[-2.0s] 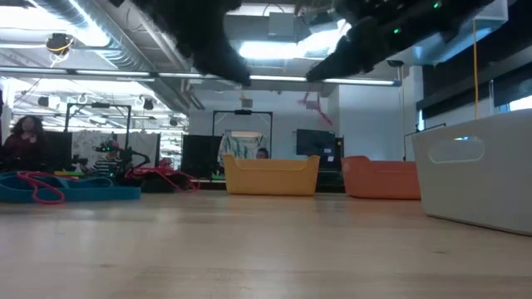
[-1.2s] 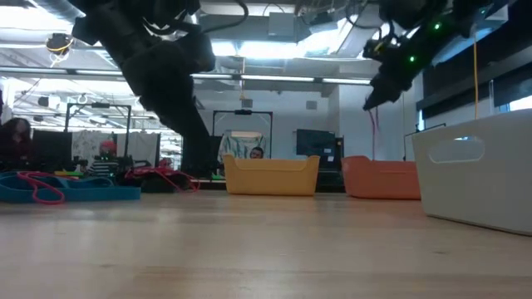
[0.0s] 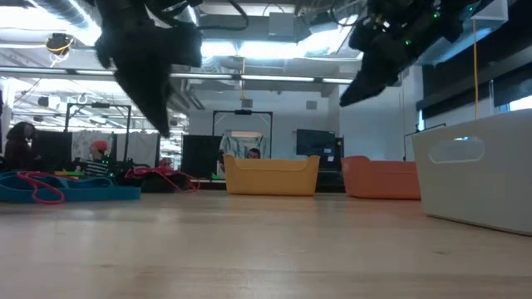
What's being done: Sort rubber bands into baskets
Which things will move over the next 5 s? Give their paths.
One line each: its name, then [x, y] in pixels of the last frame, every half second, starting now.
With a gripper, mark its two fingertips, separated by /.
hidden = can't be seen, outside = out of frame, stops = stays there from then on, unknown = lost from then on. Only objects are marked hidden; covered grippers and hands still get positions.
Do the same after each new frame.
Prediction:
thin red rubber band: [44, 186] [44, 186] [44, 186] [44, 186] [53, 185] [78, 165] [146, 132] [211, 114] [240, 104] [259, 97] [252, 98]
robot's left gripper: [163, 136]/[161, 133] [78, 146]/[61, 143] [41, 169]/[19, 168] [39, 178]/[22, 179] [25, 188]/[20, 188] [70, 154]/[69, 153] [173, 108]/[173, 108] [234, 81]/[234, 81] [259, 62]/[260, 62] [274, 74]/[274, 74] [274, 74]/[274, 74]
robot's right gripper: [341, 98]/[340, 104] [327, 112]/[322, 117] [324, 120]/[320, 124] [322, 117]/[318, 121] [322, 117]/[317, 121] [322, 117]/[317, 121] [319, 114]/[315, 118] [312, 93]/[305, 102] [296, 59]/[286, 73] [281, 56]/[275, 72] [276, 53]/[269, 63]

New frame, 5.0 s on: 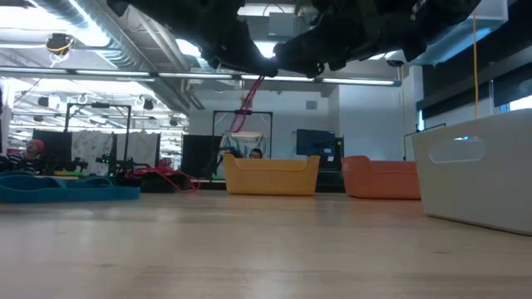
thin red rubber band: [251, 98] [260, 97] [277, 107] [316, 107] [358, 109] [378, 137] hidden hidden hidden hidden hidden
robot's left gripper: [274, 74]/[274, 74] [274, 74]/[274, 73] [270, 71]/[274, 68] [244, 93]/[246, 90] [241, 99]/[242, 97] [240, 99]/[242, 97] [241, 99]/[242, 96] [241, 99]/[242, 97] [204, 120]/[203, 120] [141, 155]/[143, 157] [126, 183]/[130, 184]
robot's right gripper: [276, 52]/[269, 62] [273, 57]/[273, 58] [274, 60]/[273, 60] [313, 65]/[313, 65] [355, 73]/[355, 73] [376, 111]/[376, 111] [382, 129]/[385, 128] [383, 134]/[391, 134] [351, 99]/[355, 108] [326, 82]/[326, 91] [321, 97]/[323, 104]

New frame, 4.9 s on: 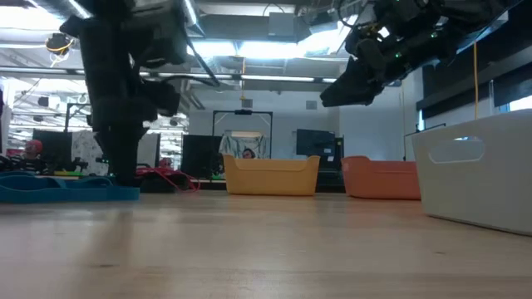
wide blue rubber band: [73, 194] [76, 193] [93, 184] [146, 158] [218, 126] [245, 106] [251, 110] [253, 139] hidden hidden hidden
wide blue rubber band: [53, 186] [55, 186] [70, 184] [110, 184] [167, 187] [201, 195] stops
wide blue rubber band: [37, 182] [37, 182] [40, 182] [47, 182] [51, 183] stops
robot's left gripper: [126, 179]/[129, 181] [125, 193]/[128, 194] [150, 181]/[150, 181] [196, 126]/[196, 125] [244, 81]/[244, 80] [261, 66]/[262, 66] [266, 82]/[266, 82] [263, 116]/[264, 116] [258, 134]/[264, 136] [253, 111]/[253, 110] [231, 131]/[226, 128]

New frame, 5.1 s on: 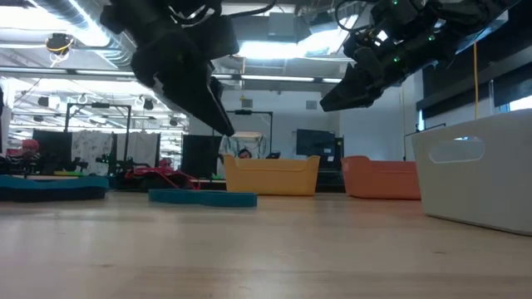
wide blue rubber band: [203, 198] [203, 198] [203, 198] [214, 184] [240, 150] [262, 127] hidden hidden hidden hidden hidden
robot's left gripper: [230, 134]/[224, 131] [208, 179]/[196, 185] [204, 191]/[192, 202] [201, 201]/[196, 203] [225, 170]/[225, 170] [273, 106]/[274, 107] [269, 117]/[271, 117] [257, 120]/[261, 122] [212, 113]/[213, 112] [115, 148]/[117, 150] [67, 175]/[68, 178]

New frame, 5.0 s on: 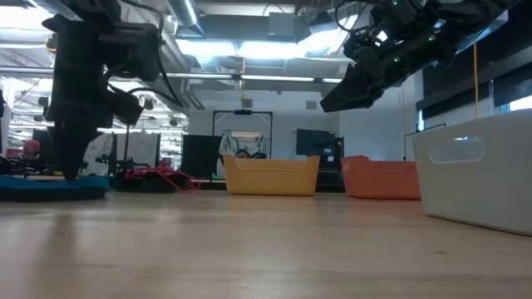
wide blue rubber band: [52, 183] [53, 180] [56, 175] [151, 143] [229, 117] [255, 127] [254, 144] hidden hidden hidden hidden
wide black rubber band: [52, 194] [52, 194] [52, 194] [69, 192] [78, 193] [79, 194] [79, 194] [79, 194] [79, 194] [87, 190] [112, 181]
robot's left gripper: [68, 174]/[69, 177] [69, 181]/[69, 184] [86, 178]/[86, 178] [170, 117]/[170, 116] [250, 78]/[251, 78] [263, 98]/[264, 98] [254, 116]/[261, 119] [237, 97]/[240, 98] [151, 131]/[149, 131] [111, 172]/[114, 172] [105, 201]/[104, 204]

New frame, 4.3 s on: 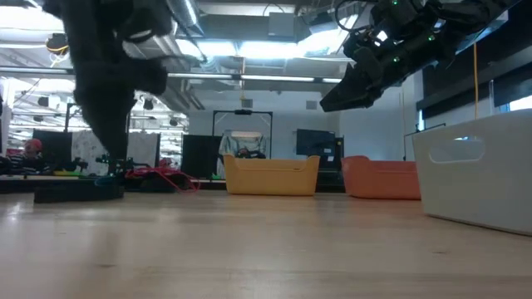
wide black rubber band: [79, 194] [104, 184] [129, 175] [154, 165] [229, 143] [265, 122] [270, 109] [275, 98] [291, 87] [323, 79] [381, 102]
robot's left gripper: [117, 159]/[120, 158] [101, 196]/[103, 200] [131, 188]/[131, 188] [194, 141]/[194, 141] [256, 101]/[256, 101] [285, 63]/[286, 63] [294, 54]/[294, 54] [293, 54]/[294, 53] [287, 53]/[291, 48] [244, 82]/[243, 76] [242, 89]/[241, 84]
robot's right gripper: [321, 103]/[324, 109] [321, 103]/[324, 109] [321, 103]/[324, 109] [324, 78]/[319, 92] [307, 86]/[298, 105] [289, 93]/[282, 109] [269, 66]/[264, 86] [263, 80]/[262, 83] [265, 87]/[265, 87] [306, 71]/[306, 71] [404, 59]/[403, 60]

